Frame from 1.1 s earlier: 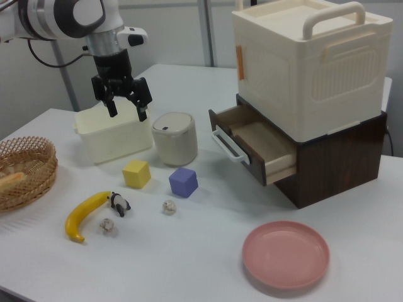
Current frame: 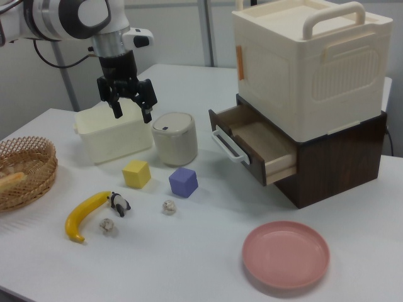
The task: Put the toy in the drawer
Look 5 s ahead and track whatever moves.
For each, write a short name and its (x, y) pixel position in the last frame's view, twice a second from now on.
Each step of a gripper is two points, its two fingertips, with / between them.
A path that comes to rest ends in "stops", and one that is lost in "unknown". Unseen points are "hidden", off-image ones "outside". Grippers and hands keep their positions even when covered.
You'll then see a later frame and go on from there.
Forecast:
black and white panda toy: (119, 203) (119, 203) (119, 203) (119, 203) (119, 203) (119, 203) (119, 201) (120, 199) (131, 184) (155, 149) (187, 132)
gripper: (148, 122)/(121, 118) (147, 122)/(121, 118) (143, 130)/(116, 126) (129, 143)/(102, 139) (130, 159)/(100, 159) (135, 181)/(105, 188) (133, 198)/(107, 207) (127, 202)/(112, 208) (132, 189)/(120, 193) (159, 148)/(148, 155) (201, 117)/(190, 126)

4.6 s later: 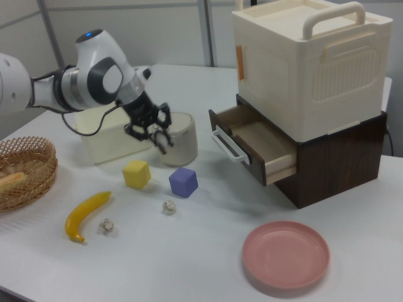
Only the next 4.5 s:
black and white panda toy: (161, 141) (196, 129) (230, 118) hidden hidden hidden hidden hidden hidden hidden
gripper: (168, 139)/(156, 146) (212, 114)/(201, 122) (244, 108)/(234, 118) (249, 100)/(230, 120) (233, 92)/(211, 108) (206, 101)/(182, 109) (175, 115)/(147, 117) (155, 114)/(126, 113) stops

